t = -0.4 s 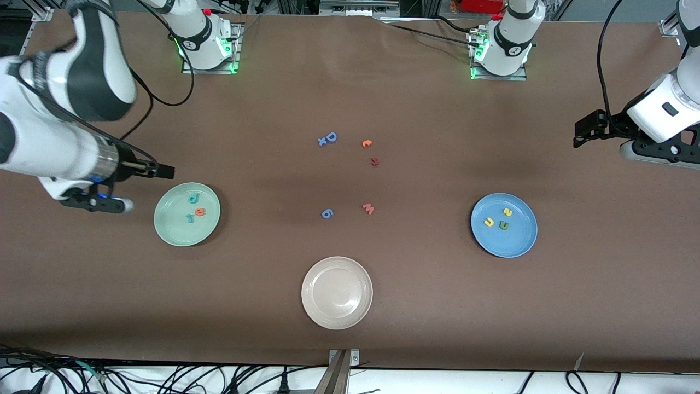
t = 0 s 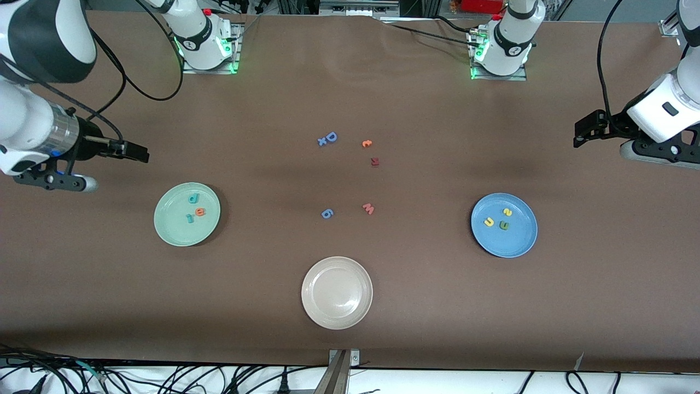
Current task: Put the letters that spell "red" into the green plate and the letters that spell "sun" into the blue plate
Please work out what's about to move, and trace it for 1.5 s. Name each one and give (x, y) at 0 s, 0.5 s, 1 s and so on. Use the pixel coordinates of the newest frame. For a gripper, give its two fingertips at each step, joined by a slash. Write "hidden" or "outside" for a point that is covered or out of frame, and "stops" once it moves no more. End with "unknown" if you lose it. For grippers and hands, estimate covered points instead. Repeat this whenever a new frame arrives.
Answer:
robot's right gripper: (109, 153)/(146, 159) (90, 137)/(129, 142) stops

